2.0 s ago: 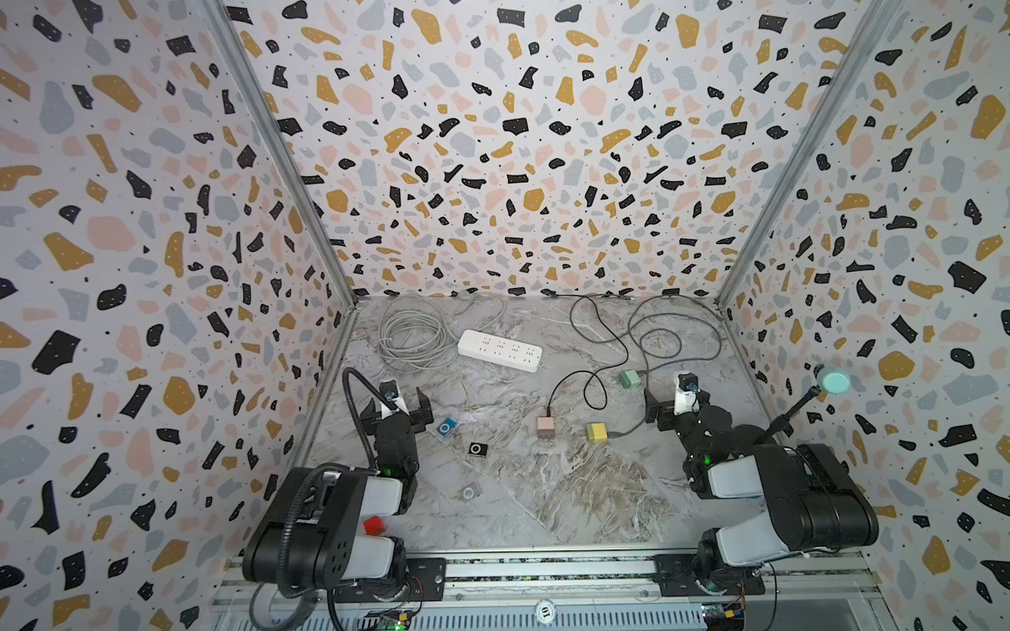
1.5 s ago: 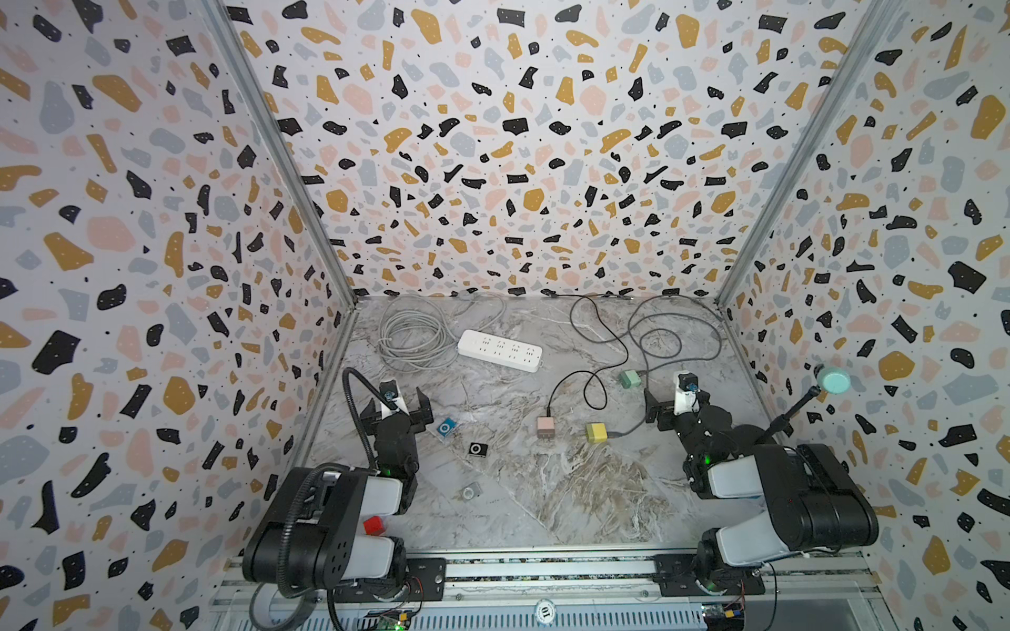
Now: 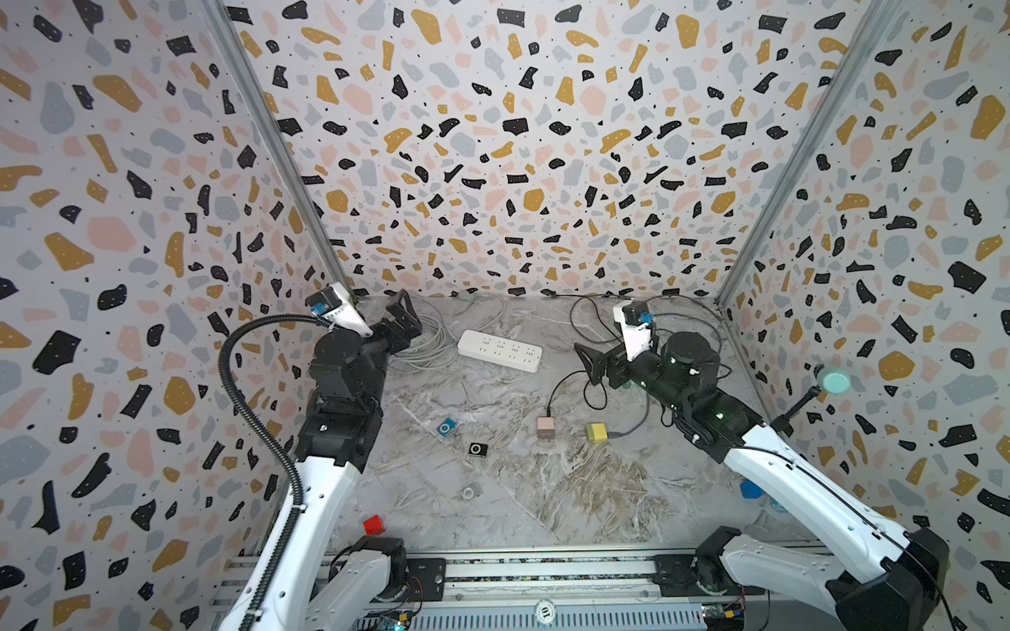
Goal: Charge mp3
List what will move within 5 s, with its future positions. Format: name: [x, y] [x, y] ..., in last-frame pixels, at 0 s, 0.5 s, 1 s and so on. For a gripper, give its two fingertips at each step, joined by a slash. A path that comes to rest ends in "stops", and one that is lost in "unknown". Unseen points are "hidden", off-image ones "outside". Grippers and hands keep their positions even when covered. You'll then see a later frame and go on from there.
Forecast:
white power strip: [500, 350] [500, 350] [500, 350] [500, 350] [497, 361] [499, 400] [508, 391] [514, 384] stops
robot's left gripper: [364, 313]/[406, 293] [391, 365]/[429, 348] [389, 374]/[430, 359] [385, 368]/[428, 356] [380, 356]/[424, 343] [387, 340]/[429, 325] [422, 368]/[460, 356] [420, 374]/[459, 361] [421, 378]/[459, 366] [425, 377]/[463, 365] [438, 355]/[474, 344]
robot's right gripper: [577, 343]/[613, 324] [524, 354]/[548, 334] [514, 357]/[532, 339] [510, 364]/[528, 345] [506, 370]/[519, 353] [533, 430]/[538, 403] [552, 401]/[555, 374] [527, 403]/[527, 375] [537, 397]/[538, 371] [534, 352]/[559, 332] [538, 421]/[564, 429]

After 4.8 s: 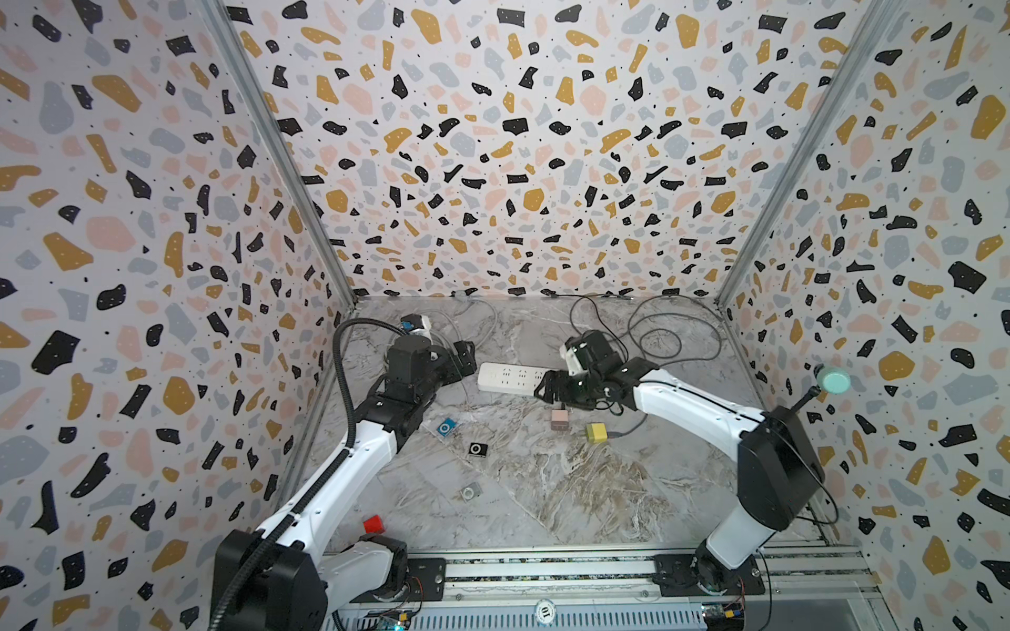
pink charger plug: [559, 418] hidden hidden [543, 372] [539, 370] [537, 368] [535, 366] [536, 369] [538, 373] [543, 386] [542, 389]
robot's left gripper: [435, 358]/[472, 346] [435, 359]/[472, 349] [439, 371]/[477, 363] [496, 363]/[521, 371] [515, 372]/[536, 384] [526, 374]/[541, 382] [531, 369]/[539, 373] [536, 371]/[544, 378] [531, 376]/[538, 385] [537, 389]/[542, 399] [536, 393]/[541, 403]
robot's right gripper: [535, 389]/[560, 396] [542, 417]/[567, 425] [549, 415]/[564, 419] [537, 364]/[550, 370] [530, 366]/[543, 374] [524, 367]/[537, 375] [524, 362]/[535, 370] [527, 359]/[548, 369] [571, 365]/[585, 340] [567, 375]/[568, 345] [552, 404]/[547, 376]

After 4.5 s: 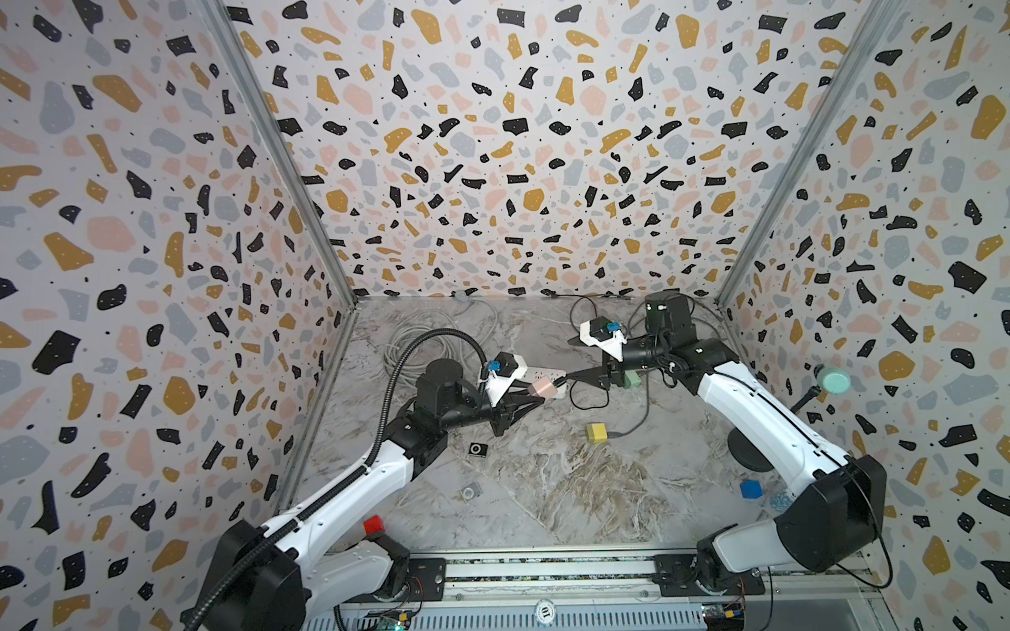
white power strip: [521, 380] [521, 380] [521, 380] [521, 380] [521, 380] [521, 380] [521, 380] [531, 389] [547, 404] [557, 413] [557, 413]
robot's left gripper: [537, 389]/[542, 399] [536, 393]/[541, 403] [535, 393]/[540, 404] [535, 396]/[540, 406] [505, 370]/[527, 394] [444, 347]/[473, 345] [470, 351]/[484, 350] [470, 364]/[492, 360] [504, 376]/[522, 375] [511, 386]/[534, 382] [440, 341]/[474, 326]
robot's right gripper: [567, 375]/[568, 345] [552, 404]/[547, 376] [548, 403]/[544, 385] [545, 405]/[542, 392] [538, 394]/[539, 383] [538, 379]/[545, 373] [545, 373]/[552, 366] [550, 375]/[557, 368] [563, 395]/[571, 389] [569, 409]/[576, 402] [538, 409]/[543, 401]

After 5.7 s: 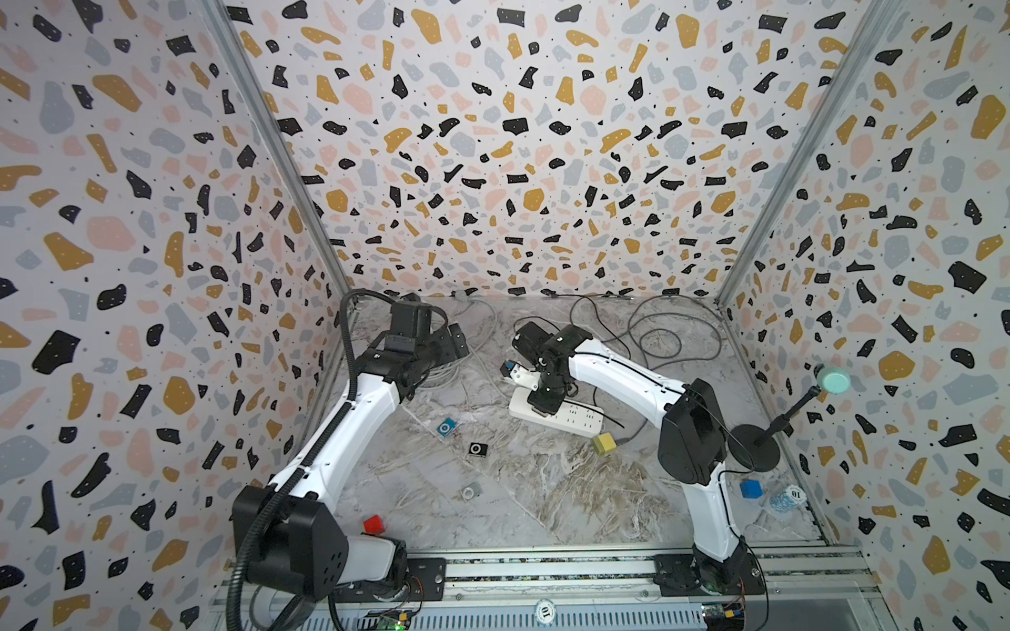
robot's left gripper: [425, 351]/[462, 338] [425, 351]/[462, 339] [423, 350]/[461, 338] [424, 351]/[462, 341] [432, 356]/[467, 348] [451, 403]/[469, 396] [474, 409]/[493, 396] [494, 414]/[514, 403] [500, 412]/[520, 402] [506, 410]/[524, 398] [509, 408]/[527, 397]

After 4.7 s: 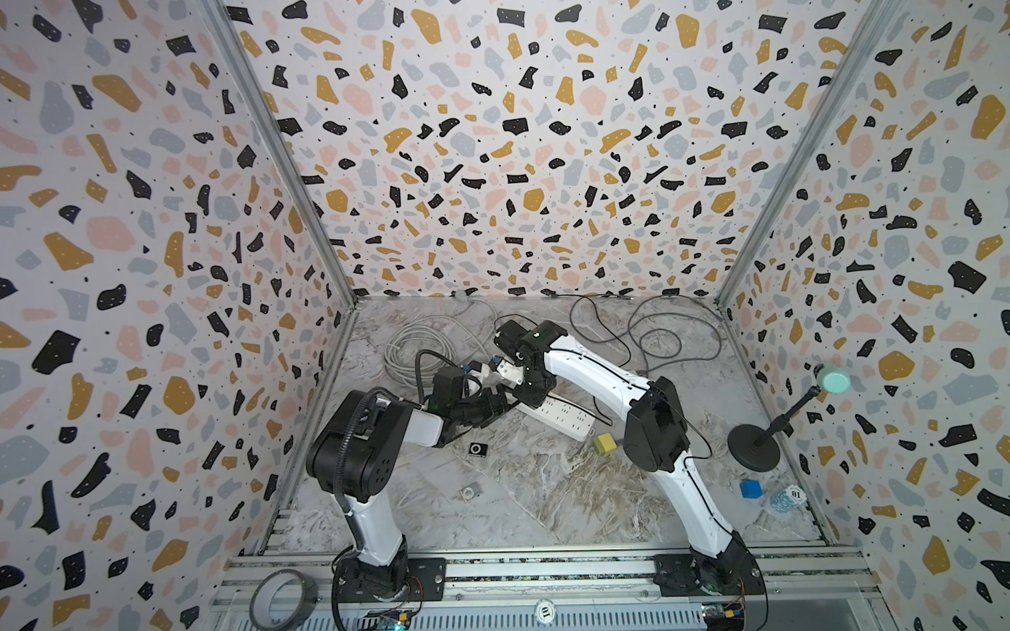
robot's left gripper: [508, 410]/[525, 399] [510, 404]/[528, 395] [509, 399]/[527, 393] [509, 392]/[526, 388] stops
robot's right gripper: [527, 405]/[532, 397] [527, 404]/[532, 396] [525, 404]/[532, 395] [523, 405]/[536, 392] [519, 379]/[536, 370] [518, 374]/[535, 367] [526, 368]/[544, 362] [524, 385]/[540, 380] [527, 385]/[539, 380] [534, 401]/[545, 397] [528, 395]/[539, 391]

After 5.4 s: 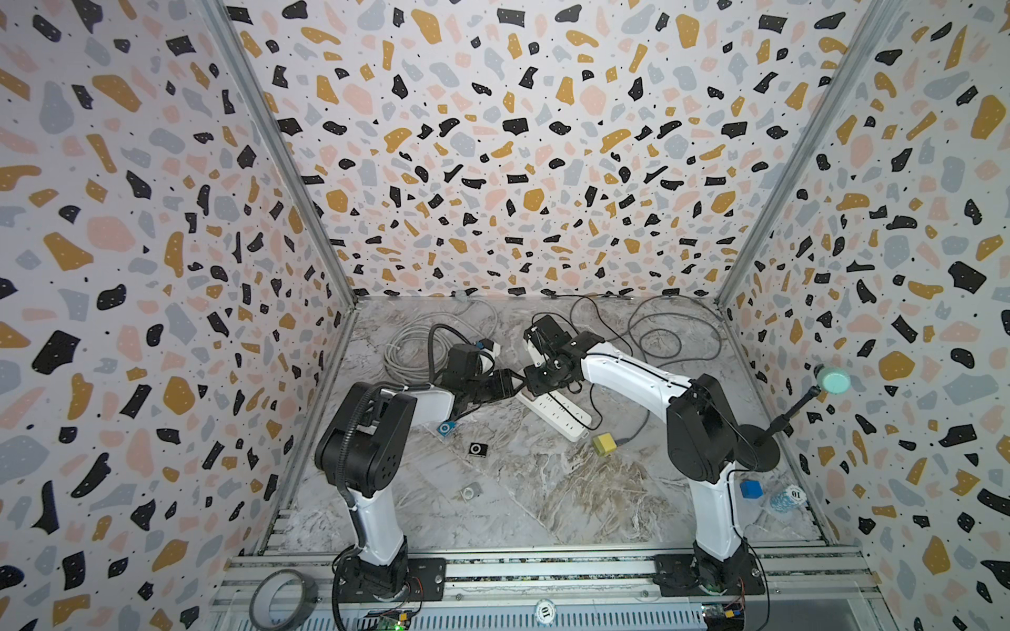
black charging cable: [587, 366] [587, 366] [587, 366] [587, 365] [585, 363] [578, 370] [571, 377] [567, 375] [563, 378] [562, 385] [561, 392]
robot's left gripper: [513, 388]/[527, 385] [503, 366]/[526, 356] [472, 298]/[497, 287] [473, 339]/[499, 331] [489, 342]/[514, 335] [580, 310]/[598, 294] [575, 319]/[589, 298] [534, 318]/[545, 296] [509, 308]/[509, 307] [527, 300]/[527, 299] [524, 304]/[525, 303]
robot's right gripper: [527, 385]/[540, 382] [530, 341]/[553, 338] [612, 339]/[629, 347] [622, 356]/[635, 363] [622, 345]/[623, 346] [600, 298]/[601, 298] [580, 330]/[581, 330] [579, 333]/[580, 333] [588, 345]/[590, 344] [568, 307]/[587, 305] [518, 339]/[529, 335]

